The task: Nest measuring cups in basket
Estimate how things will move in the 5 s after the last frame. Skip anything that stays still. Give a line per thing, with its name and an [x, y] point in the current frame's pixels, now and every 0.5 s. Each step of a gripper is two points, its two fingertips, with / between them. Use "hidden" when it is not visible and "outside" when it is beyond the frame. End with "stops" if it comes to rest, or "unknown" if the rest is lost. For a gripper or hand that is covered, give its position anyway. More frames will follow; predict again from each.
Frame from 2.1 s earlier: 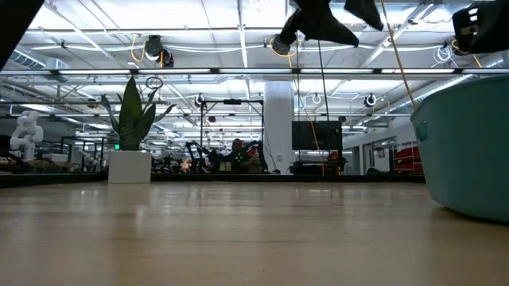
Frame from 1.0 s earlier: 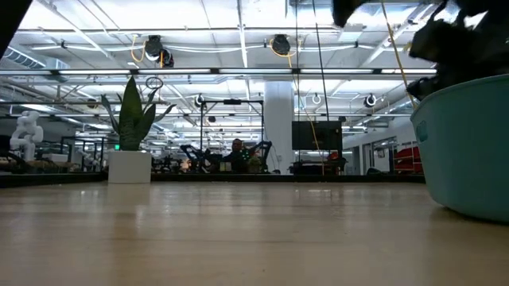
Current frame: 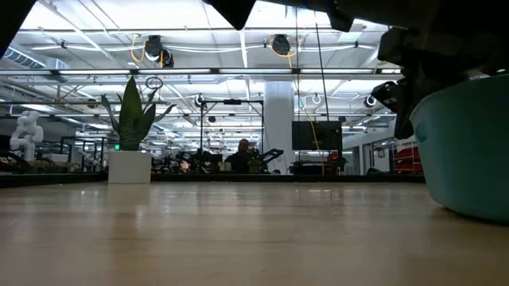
robot's right gripper: [401, 143]/[399, 143] [418, 167]/[415, 167] [443, 170]/[440, 170] [406, 146]/[403, 146] [427, 145]/[424, 145] [472, 149]/[468, 150] [471, 151]/[467, 152] [450, 158]/[447, 159] [494, 170]/[490, 171] outside outside

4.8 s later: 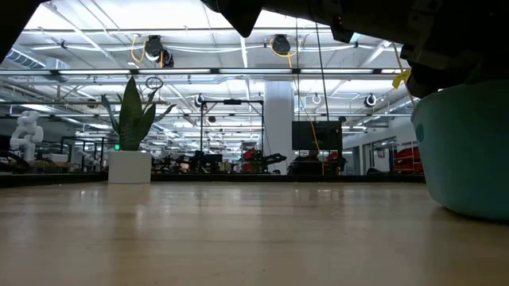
robot's right gripper: outside outside [504, 157]/[500, 158] outside outside outside outside outside outside outside [460, 35]/[457, 37]

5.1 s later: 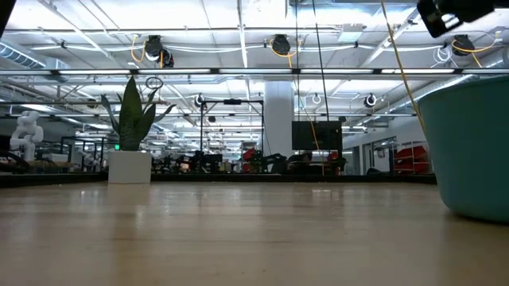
teal plastic basket: [475, 147] [475, 147] [475, 147] [475, 147] [475, 147] [475, 147] [483, 147] [486, 146] [489, 146] stops
robot's left gripper: outside [334, 12]/[335, 11] [306, 92]/[307, 92] [355, 109]/[356, 108] [378, 119]/[380, 118] [398, 118]/[400, 117] [462, 90]/[465, 88] outside [421, 129]/[424, 128] [472, 79]/[476, 77] [449, 110]/[453, 109]
robot's right gripper: [453, 16]/[449, 18] [445, 33]/[441, 34] [414, 74]/[412, 74] [411, 89]/[409, 89] [410, 85]/[408, 85] [409, 82]/[407, 83] [408, 77]/[406, 77] stops

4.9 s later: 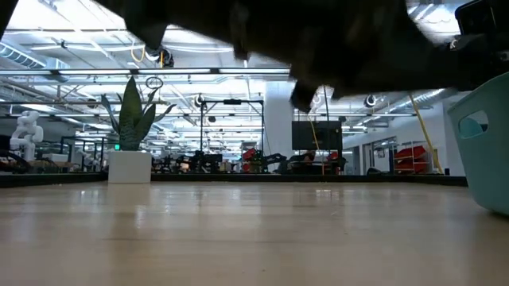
robot's left gripper: [465, 77]/[469, 75] outside outside [409, 87]/[411, 87] [279, 58]/[279, 57] [216, 42]/[216, 41] [200, 77]/[200, 76] [167, 64]/[166, 63] [138, 58]/[138, 57] [126, 53]/[125, 53] [126, 50]/[125, 50]
robot's right gripper: [411, 76]/[409, 76] [411, 75]/[409, 75] [411, 76]/[409, 76] [412, 75]/[410, 76] [413, 79]/[411, 79] [424, 81]/[421, 81] [439, 84]/[436, 84] [436, 64]/[434, 65] [433, 66]/[430, 66] [422, 66]/[420, 66] [413, 71]/[413, 71]

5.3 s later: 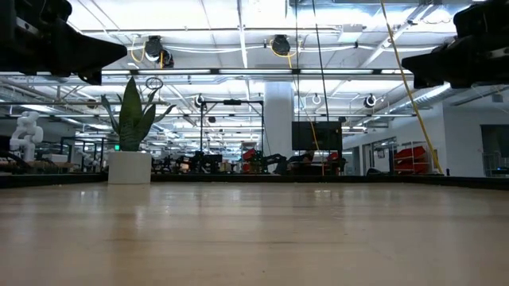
robot's left gripper: [126, 51]/[125, 50] [126, 51]/[125, 50] [129, 52]/[128, 52] [112, 51]/[111, 50] [104, 41]/[103, 40] [106, 57]/[105, 57] stops

